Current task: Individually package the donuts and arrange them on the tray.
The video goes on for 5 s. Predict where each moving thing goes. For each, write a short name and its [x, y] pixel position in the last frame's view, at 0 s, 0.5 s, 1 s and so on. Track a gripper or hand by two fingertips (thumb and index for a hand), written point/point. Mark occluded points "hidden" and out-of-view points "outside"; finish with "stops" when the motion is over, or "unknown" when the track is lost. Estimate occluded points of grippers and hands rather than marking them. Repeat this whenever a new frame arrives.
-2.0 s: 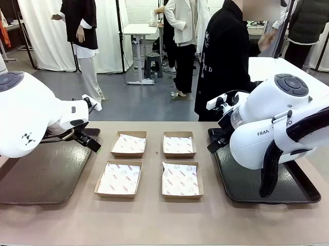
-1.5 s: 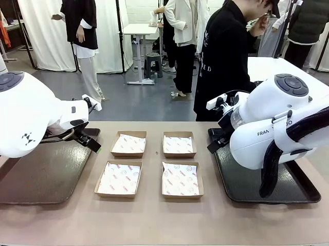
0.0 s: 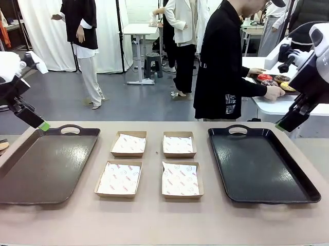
yellow frosted donut: [289, 86] [276, 83] [249, 87] [202, 90] [162, 88] [143, 92] [138, 98] [134, 103] [131, 106] [133, 104] [139, 99]
dark purple donut with white drizzle: [269, 84] [255, 80] [232, 81] [196, 81] [166, 80] [152, 82] [147, 87] [141, 91] [135, 94] [138, 92] [144, 89]
red frosted donut: [265, 78] [257, 74] [245, 77] [215, 81] [187, 82] [175, 86] [173, 91] [168, 93] [163, 95] [165, 94] [171, 91]
chocolate donut with sprinkles: [282, 79] [277, 77] [262, 83] [224, 90] [186, 91] [169, 96] [168, 102] [167, 106] [164, 107] [165, 105] [170, 101]
small black serving tray: [277, 85] [267, 82] [248, 85] [210, 89] [176, 89] [160, 93] [156, 99] [153, 103] [149, 106] [151, 104] [156, 99]
hand on the left: [281, 90]/[285, 93] [261, 86]/[262, 90] [228, 87]/[224, 90] [181, 85]/[178, 89] [148, 81]/[144, 84] [132, 83]/[128, 85] [124, 88]/[120, 91] [117, 93]/[113, 97] [113, 98]/[107, 102] [116, 96]/[111, 100] [123, 94]/[118, 96]
hand on the right: [261, 73]/[266, 70] [256, 70]/[261, 68] [253, 72]/[261, 74] [234, 78]/[237, 84] [207, 81]/[209, 89] [193, 88]/[197, 96] [195, 92]/[198, 99] [191, 92]/[194, 99] [184, 91]/[189, 98] [186, 90]/[191, 97] [192, 88]/[197, 95]
robot's left gripper: [45, 128]/[31, 112] [49, 129]/[35, 116] [30, 111]/[25, 120] [5, 106]/[1, 125] outside outside outside outside outside outside outside
robot's right gripper: [298, 103]/[280, 126] [294, 110]/[276, 130] [306, 121]/[294, 115] outside outside outside outside stops

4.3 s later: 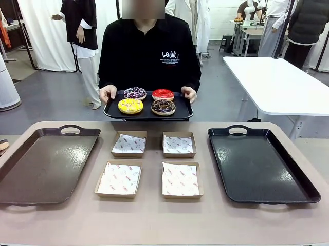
yellow frosted donut: [131, 106] [137, 100] [143, 97] stops
dark purple donut with white drizzle: [135, 94] [142, 90] [148, 88] stops
red frosted donut: [162, 95] [169, 92] [174, 89] stops
chocolate donut with sprinkles: [163, 107] [168, 103] [174, 99] [176, 96] [176, 95] [175, 95] [174, 95] stops
small black serving tray: [149, 106] [154, 100] [160, 97] stops
hand on the left: [113, 97]/[107, 101] [120, 95]/[115, 97] [127, 92]/[122, 94] stops
hand on the right: [183, 91]/[189, 98] [190, 89]/[194, 95] [196, 87]/[200, 94] [198, 90]/[203, 95] [198, 91]/[203, 94] [197, 91]/[202, 95] stops
robot's left gripper: outside outside outside [53, 98]/[35, 107] [88, 150]/[64, 147] [107, 160]/[83, 158] [108, 159]/[83, 158] [108, 162]/[84, 161] [115, 173]/[91, 171] [109, 179]/[101, 178] [106, 178]/[104, 178]

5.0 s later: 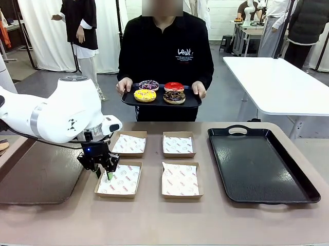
paper-lined cardboard box: [119, 179] [120, 180] [119, 164] [116, 130] [122, 115] stops
yellow frosted donut: [145, 95] [144, 95] [144, 94] [145, 92] [146, 91] [148, 91] [142, 80] [137, 93] [132, 104] [128, 115] [127, 117]
hand on the left: [129, 91]/[123, 93] [128, 91]/[123, 93] [128, 89]/[122, 92] [128, 87]/[123, 91] [145, 76]/[141, 82] [156, 85]/[154, 93] [151, 76]/[149, 79] [142, 84]/[139, 86] [131, 88]/[127, 91] [119, 92]/[115, 96] [120, 93]/[116, 96]
robot's left gripper: [106, 178]/[104, 178] [105, 177]/[105, 177] [103, 169]/[103, 169] [97, 126]/[97, 126] [105, 111]/[105, 111] stops

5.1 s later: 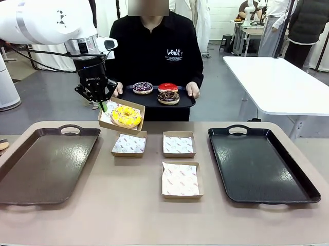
paper-lined cardboard box: [122, 116] [84, 106] [50, 115] [45, 125] [42, 134] [46, 138] [50, 142] [50, 154] [48, 168] [49, 170] [49, 171]
yellow frosted donut: [126, 117] [89, 108] [55, 117] [50, 128] [47, 138] [51, 142] [55, 145] [54, 157] [52, 171] [54, 173] [54, 174]
dark purple donut with white drizzle: [143, 88] [143, 89] [142, 87] [146, 85] [149, 83] stops
red frosted donut: [168, 89] [168, 89] [168, 87] [171, 85] [174, 84] stops
chocolate donut with sprinkles: [169, 98] [169, 98] [169, 95] [172, 93] [175, 92] [176, 93] stops
small black serving tray: [156, 96] [156, 97] [156, 95] [159, 93] [162, 91] stops
hand on the left: [121, 93]/[116, 96] [121, 93]/[116, 96] [121, 92]/[116, 95] [124, 89]/[120, 93] [127, 86]/[123, 91] stops
hand on the right: [190, 95]/[195, 97] [191, 95]/[196, 98] [190, 92]/[196, 95] [192, 90]/[198, 94] [194, 89]/[200, 93] [194, 90]/[200, 93] [194, 90]/[200, 94] [194, 91]/[201, 94] [193, 92]/[202, 94] stops
robot's left gripper: [104, 110]/[103, 110] [67, 98]/[66, 98] [31, 110]/[30, 110] [23, 129]/[23, 129] [23, 129]/[23, 129] [23, 129]/[23, 129] [33, 132]/[33, 132] [35, 149]/[35, 149] [31, 165]/[30, 165] stops
robot's right gripper: outside [316, 109]/[299, 94] [264, 145]/[237, 142] [244, 158]/[215, 158] [244, 157]/[216, 158] [245, 157]/[216, 157] [227, 167]/[196, 163] [211, 178]/[182, 174] [212, 184]/[183, 182] stops

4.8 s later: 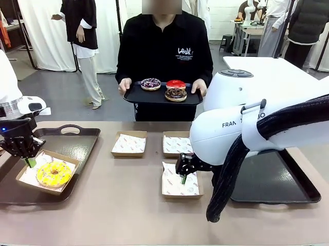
paper-lined cardboard box: [48, 172] [49, 170] [50, 175] [51, 177] stops
paper-lined cardboard box: [182, 180] [182, 180] [182, 180] [182, 180] [182, 180] [182, 180] [181, 179] [180, 174] [181, 144] [181, 119] [175, 111]
hand on the left: [128, 88]/[125, 92] [129, 88]/[125, 92] [127, 87]/[124, 92] [127, 87]/[123, 92] [127, 87]/[124, 92] [129, 87]/[125, 92] [129, 87]/[125, 92] [129, 86]/[125, 91] [128, 80]/[124, 89] [132, 77]/[129, 87] [155, 83]/[162, 84]
robot's left gripper: [31, 166]/[31, 166] [31, 166]/[31, 166] [32, 170]/[31, 170] [33, 174]/[33, 174] [47, 170]/[20, 170] [47, 170]/[20, 170] [48, 170]/[20, 170] [53, 164]/[28, 167] [28, 132]/[15, 148] [10, 129]/[5, 150] outside
robot's right gripper: [212, 184]/[184, 182] [210, 184]/[182, 180] [212, 183]/[185, 181] [213, 185]/[187, 184] [208, 187]/[192, 186] [205, 189]/[195, 189] [199, 188]/[199, 188] [197, 188]/[197, 188] [201, 159]/[201, 158] [201, 123]/[200, 123] [194, 114]/[194, 114]

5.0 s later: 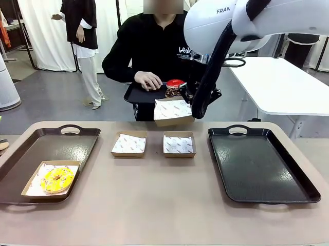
paper-lined cardboard box: [175, 111] [177, 108] [177, 108] [177, 108] [177, 109] [177, 110] [177, 110] [177, 110] [207, 110] [238, 119] [242, 127]
dark purple donut with white drizzle: [151, 83] [150, 75] [156, 75] [174, 105] [176, 106] [177, 107] [177, 107] [178, 107] [205, 109] [234, 118] [238, 127]
red frosted donut: [175, 85] [175, 84] [175, 84] [176, 84] [177, 84] [175, 85] [169, 86] [163, 88] [164, 87] [170, 84] [174, 84]
chocolate donut with sprinkles: [175, 94] [175, 93] [175, 92] [176, 93] [178, 93] [177, 94] [170, 95] [164, 97] [165, 95] [171, 93] [175, 93]
small black serving tray: [163, 93] [163, 92] [163, 91] [164, 92] [166, 92] [164, 93] [157, 94] [151, 96] [152, 95] [158, 92] [162, 91]
hand on the left: [155, 83]/[162, 84] [148, 78]/[163, 77] [150, 79]/[172, 75] [164, 110]/[181, 111] [148, 93]/[161, 90] [132, 87]/[126, 98] [125, 88]/[119, 96] [118, 90]/[113, 94] [119, 89]/[113, 93] [126, 86]/[120, 90] [129, 84]/[124, 89]
hand on the right: outside outside outside outside outside outside outside [186, 91]/[193, 94] [187, 92]/[193, 95] [193, 91]/[198, 94] [196, 90]/[200, 94]
robot's left gripper: outside outside outside outside outside outside outside outside [17, 105]/[10, 126] [66, 86]/[49, 100] [94, 98]/[73, 105]
robot's right gripper: [194, 114]/[194, 114] [197, 111]/[196, 111] [196, 112]/[196, 111] [196, 111]/[196, 111] [196, 111]/[196, 111] [196, 111]/[196, 111] [196, 111]/[196, 111] [196, 112]/[196, 111] [224, 111]/[223, 111] [263, 120]/[263, 120] [261, 136]/[260, 136]

